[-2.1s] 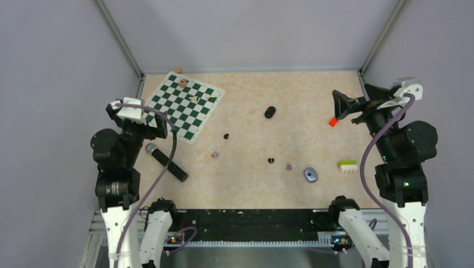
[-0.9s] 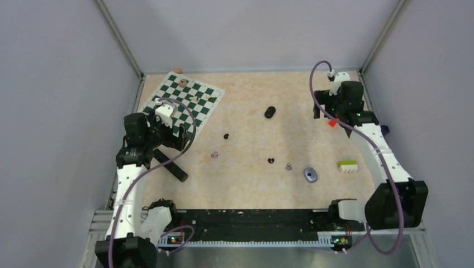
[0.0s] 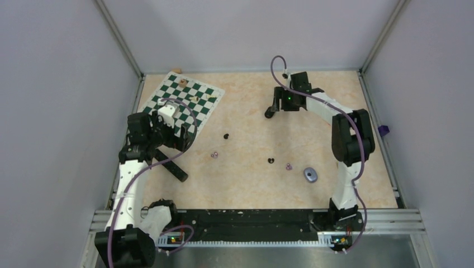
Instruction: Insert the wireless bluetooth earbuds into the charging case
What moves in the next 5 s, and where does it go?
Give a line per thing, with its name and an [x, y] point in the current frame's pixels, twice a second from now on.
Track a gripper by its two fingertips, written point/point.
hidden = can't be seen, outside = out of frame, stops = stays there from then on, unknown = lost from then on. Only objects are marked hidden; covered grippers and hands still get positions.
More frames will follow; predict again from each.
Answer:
black charging case: [270, 112] [268, 112] [266, 112] [261, 114] [259, 115] [259, 117] [262, 122] [267, 121] [270, 117] [268, 118] [265, 119]
robot's left gripper: [173, 128]/[191, 137] [173, 129]/[191, 137] [173, 129]/[191, 137] [173, 129]/[191, 138] [173, 129]/[191, 138] [173, 128]/[191, 137] [174, 127]/[192, 135] [215, 103]/[228, 112] [252, 110]/[261, 114] [262, 118]/[270, 123] [265, 119]/[271, 122]
robot's right gripper: [272, 110]/[284, 110] [268, 111]/[277, 113] [264, 109]/[270, 111] [254, 112]/[262, 112] [252, 114]/[261, 113] [255, 117]/[263, 115] [256, 122]/[262, 120] [265, 119]/[270, 113] [270, 124]/[275, 117] stops

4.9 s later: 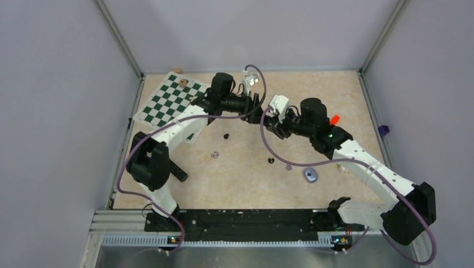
black charging case: [265, 119] [264, 121] [262, 125] [260, 130] [262, 135] [264, 138] [264, 140] [264, 139] [264, 133] stops
robot's left gripper: [265, 119]/[271, 122] [269, 122]/[271, 123] [261, 123]/[262, 125] [257, 128]/[258, 132] [261, 131]/[262, 135] [262, 135]/[263, 138] [262, 134]/[263, 140] [260, 129]/[264, 142] [261, 130]/[265, 143] [264, 134]/[265, 139] [264, 135]/[265, 139]
robot's right gripper: [267, 126]/[272, 119] [268, 126]/[273, 118] [272, 121]/[281, 105] [271, 133]/[273, 122] [266, 140]/[267, 131] [266, 137]/[266, 135] [266, 140]/[266, 137] [266, 139]/[267, 136] [267, 130]/[268, 127] stops

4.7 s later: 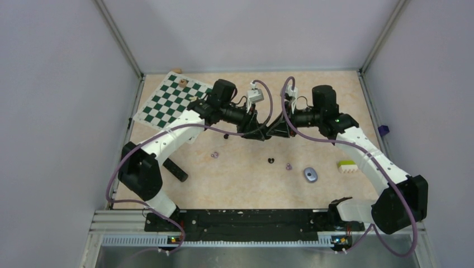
black charging case: [264, 132] [264, 132] [264, 131] [266, 133] [266, 133] [242, 115] [228, 117] [224, 122] stops
robot's left gripper: [264, 135]/[265, 139] [264, 135]/[265, 139] [264, 134]/[265, 138] [264, 135]/[265, 138] [264, 137]/[265, 141] [239, 115]/[240, 118] [222, 125]/[223, 129] stops
robot's right gripper: [267, 131]/[267, 129] [266, 132]/[267, 129] [267, 130]/[268, 128] [272, 126]/[273, 122] [273, 127]/[278, 117] [274, 126]/[280, 115] [270, 153]/[275, 144] [269, 158]/[272, 147] [269, 160]/[273, 147] [270, 160]/[275, 147] [272, 149]/[279, 136]

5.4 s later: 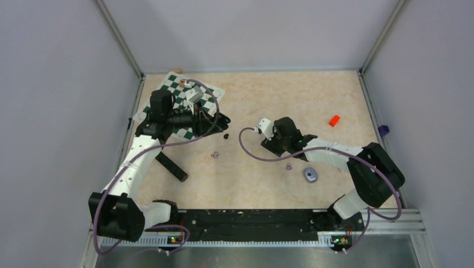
robot's right gripper: [273, 147]/[281, 134] [275, 143]/[283, 131] [276, 148]/[283, 136] [272, 151]/[279, 139] [268, 152]/[276, 140] [271, 147]/[277, 133] [275, 155]/[275, 144] [273, 158]/[272, 153] [269, 159]/[269, 154] [265, 156]/[264, 152] [266, 154]/[265, 150]

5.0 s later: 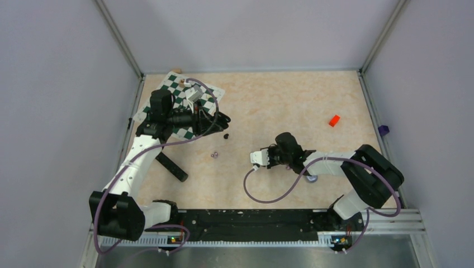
black charging case: [224, 121] [224, 121] [224, 121] [224, 121] [229, 123] [238, 126] [247, 129] stops
black earbud: hidden hidden hidden hidden [262, 124] [258, 126] [255, 129] [253, 132] stops
robot's left gripper: [222, 124]/[223, 128] [222, 125]/[223, 128] [222, 125]/[223, 128] [222, 124]/[223, 127] [226, 127]/[228, 130] [242, 130]/[243, 134] [246, 134]/[246, 138] stops
robot's right gripper: [266, 154]/[266, 150] [267, 152]/[266, 148] [268, 147]/[268, 146] [270, 140]/[270, 139] [264, 126]/[264, 125] [258, 118]/[258, 118] [256, 128]/[256, 127] [255, 131]/[255, 130] [253, 130]/[253, 129] stops

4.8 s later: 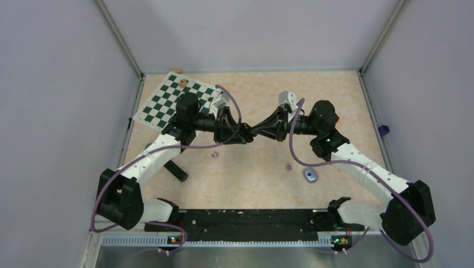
black charging case: [246, 133] [246, 132] [244, 131] [242, 130] [242, 130] [242, 130] [237, 127] [218, 120] [209, 126] stops
robot's left gripper: [248, 137]/[247, 141] [248, 137]/[247, 141] [246, 135]/[245, 139] [244, 133]/[244, 137] [242, 132]/[242, 136] [242, 132]/[242, 137] [238, 132]/[238, 137] [217, 122]/[217, 127] [206, 128]/[207, 133] stops
robot's right gripper: [251, 129]/[251, 128] [250, 129]/[250, 129] [246, 131]/[246, 130] [245, 128]/[245, 127] [242, 130]/[242, 126] [244, 130]/[245, 121] [250, 118]/[254, 108] [243, 118]/[247, 112] [228, 122]/[232, 119] [217, 133]/[220, 131] [220, 138]/[222, 136]

